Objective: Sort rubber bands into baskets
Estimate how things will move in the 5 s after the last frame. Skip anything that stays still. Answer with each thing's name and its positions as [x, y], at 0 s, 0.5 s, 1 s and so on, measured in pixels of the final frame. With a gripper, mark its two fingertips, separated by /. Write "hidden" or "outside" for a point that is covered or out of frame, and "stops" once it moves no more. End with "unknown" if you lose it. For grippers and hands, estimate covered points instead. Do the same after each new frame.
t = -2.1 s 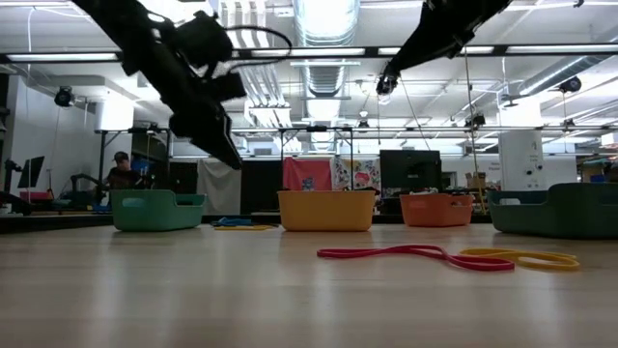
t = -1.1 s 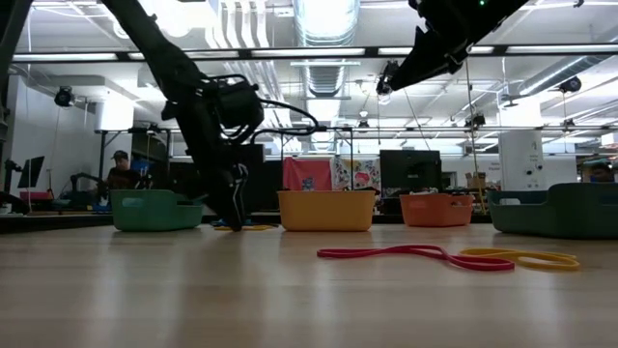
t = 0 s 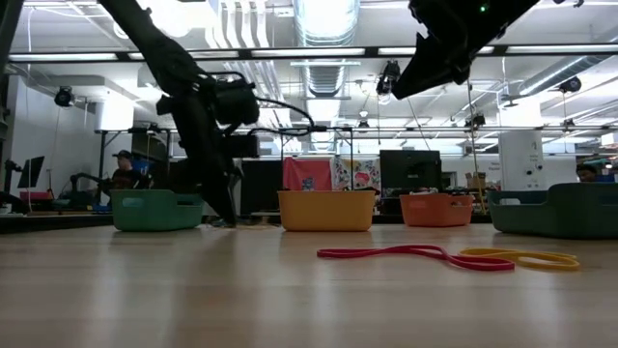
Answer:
thin yellow rubber band: [238, 226] [238, 227] [238, 227] [238, 227] [238, 227] [238, 221] [238, 208] [249, 155] [275, 116] [297, 107] [316, 106]
robot's left gripper: [232, 223]/[232, 223] [238, 205]/[238, 205] [237, 214]/[235, 220] [239, 215]/[236, 221] [235, 234]/[233, 238] [234, 233]/[234, 233] [242, 191]/[242, 191] [253, 112]/[253, 112] [282, 77]/[282, 77] [305, 58]/[305, 58] [327, 49]/[327, 49]
robot's right gripper: [394, 93]/[397, 95] [393, 97]/[396, 99] [394, 101]/[397, 103] [394, 101]/[397, 103] [394, 101]/[397, 103] [394, 101]/[397, 103] [394, 101]/[397, 104] [388, 93]/[391, 96] [344, 74]/[350, 79] [312, 83]/[326, 88] [302, 78]/[313, 85]

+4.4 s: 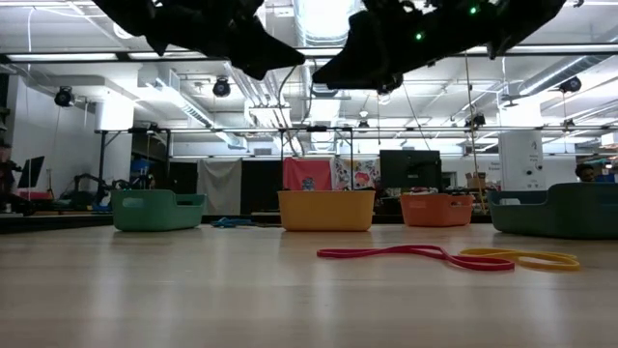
thin yellow rubber band: [295, 107] [314, 106] [333, 106] [365, 126] [409, 150] [431, 167] [440, 181] [447, 190] hidden hidden hidden
robot's left gripper: [302, 59]/[302, 59] [325, 51]/[325, 51] [329, 52]/[329, 51] [306, 67]/[306, 59] [289, 57]/[288, 46] [291, 69]/[290, 57] [290, 72]/[289, 61] [288, 77]/[288, 69] [276, 98]/[280, 86] [226, 147]/[228, 139] [248, 149]/[247, 148]
robot's right gripper: [315, 81]/[327, 85] [302, 79]/[313, 86] [309, 82]/[309, 83] [332, 96]/[332, 96] [389, 113]/[389, 113] [410, 152]/[410, 152] [417, 167]/[417, 167] [432, 173]/[432, 172] [424, 180]/[431, 178] [388, 175]/[395, 176] [384, 167]/[391, 168]

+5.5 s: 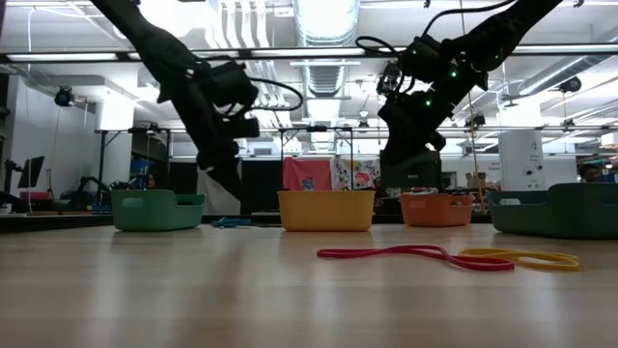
blue rubber band: [232, 222] [232, 222] [232, 222] [234, 212] [248, 167] [266, 122] [290, 161] [313, 222] [317, 230] stops
robot's left gripper: [243, 196]/[243, 199] [243, 210]/[244, 216] [243, 220]/[244, 225] [245, 218]/[245, 218] [253, 157]/[253, 157] [268, 89]/[268, 89] [293, 69]/[293, 69] [302, 69]/[302, 69] [294, 132]/[294, 132] [311, 193]/[311, 193] [298, 201]/[298, 201]
robot's right gripper: [383, 162]/[390, 163] [384, 162]/[391, 163] [386, 165]/[393, 166] [388, 167]/[395, 168] [387, 167]/[394, 169] [355, 140]/[358, 144] [322, 80]/[322, 88] [327, 86]/[326, 97] [353, 122]/[351, 135] [381, 149]/[379, 160] [396, 159]/[393, 170]

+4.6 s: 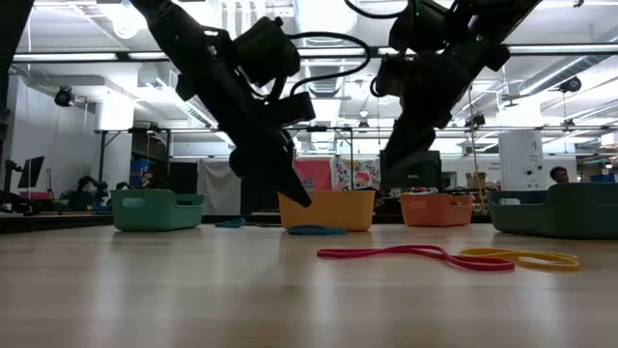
blue rubber band: [317, 230] [317, 230] [317, 230] [317, 230] [318, 231] [318, 231] [319, 220] [327, 181] [334, 161] [334, 161] [350, 163]
robot's left gripper: [308, 201]/[308, 201] [295, 205]/[295, 205] [296, 214]/[297, 217] [291, 219]/[292, 225] [297, 221]/[299, 227] [300, 233]/[301, 237] [302, 221]/[302, 221] [310, 175]/[310, 175] [321, 158]/[321, 158] [322, 157]/[322, 157] [313, 162]/[314, 166]
robot's right gripper: [387, 152]/[384, 164] [393, 158]/[390, 168] [383, 150]/[379, 161] [380, 149]/[377, 159] [380, 150]/[377, 160] [380, 151]/[377, 160] [376, 148]/[373, 158] [350, 142]/[348, 147] [341, 164]/[341, 166] [337, 167]/[337, 169] [346, 170]/[346, 170]

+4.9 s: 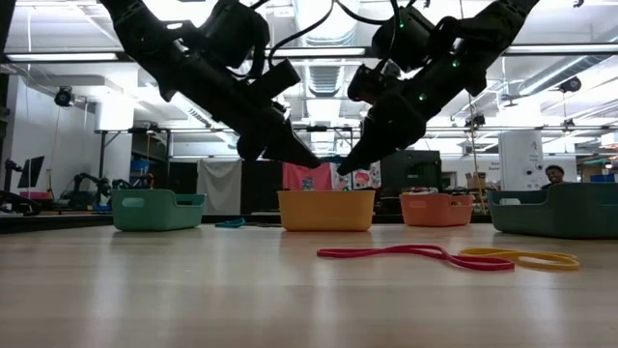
blue rubber band: [333, 161] [420, 167] [506, 173] [530, 181] [516, 183] [511, 188] hidden hidden hidden hidden hidden
robot's left gripper: [316, 162]/[317, 164] [310, 156]/[313, 162] [301, 113]/[305, 116] [282, 101]/[285, 101] [279, 108]/[282, 108] [279, 108]/[282, 108] [279, 108]/[282, 108] [275, 115]/[277, 114] [262, 129]/[267, 128] [197, 171]/[197, 164] [79, 174]/[74, 163]
robot's right gripper: [341, 171]/[341, 171] [413, 157]/[413, 157] [533, 156]/[533, 156] [550, 173]/[550, 173] [537, 176]/[537, 176] [536, 176]/[536, 176] [529, 177]/[529, 173] [489, 175]/[490, 172] [373, 118]/[376, 120] [379, 129]/[381, 130] [380, 135]/[382, 135]

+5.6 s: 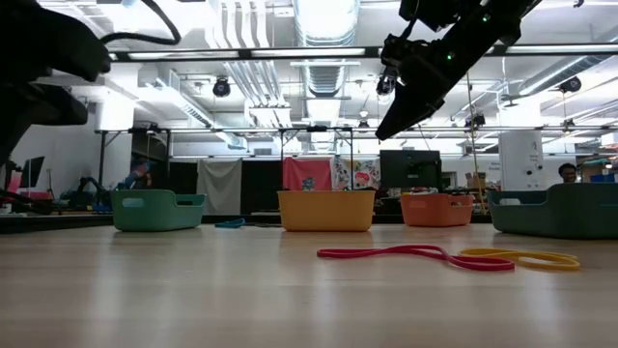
black rubber band: hidden hidden hidden hidden hidden [177, 85] [247, 102] [294, 106] [300, 98] [297, 107] [294, 115]
robot's left gripper: outside outside outside outside [108, 72]/[108, 72] [203, 33]/[203, 33] [282, 53]/[282, 53] [303, 55]/[303, 55] [316, 35]/[316, 35] [315, 40]/[315, 40] [303, 58]/[303, 58]
robot's right gripper: [378, 135]/[381, 137] [378, 135]/[381, 137] [378, 135]/[381, 137] [378, 135]/[381, 137] [374, 132]/[378, 134] [354, 106]/[356, 110] [349, 88]/[348, 96] [325, 67]/[326, 80] [295, 78]/[295, 92] [294, 90]/[294, 99] [310, 117]/[310, 123]

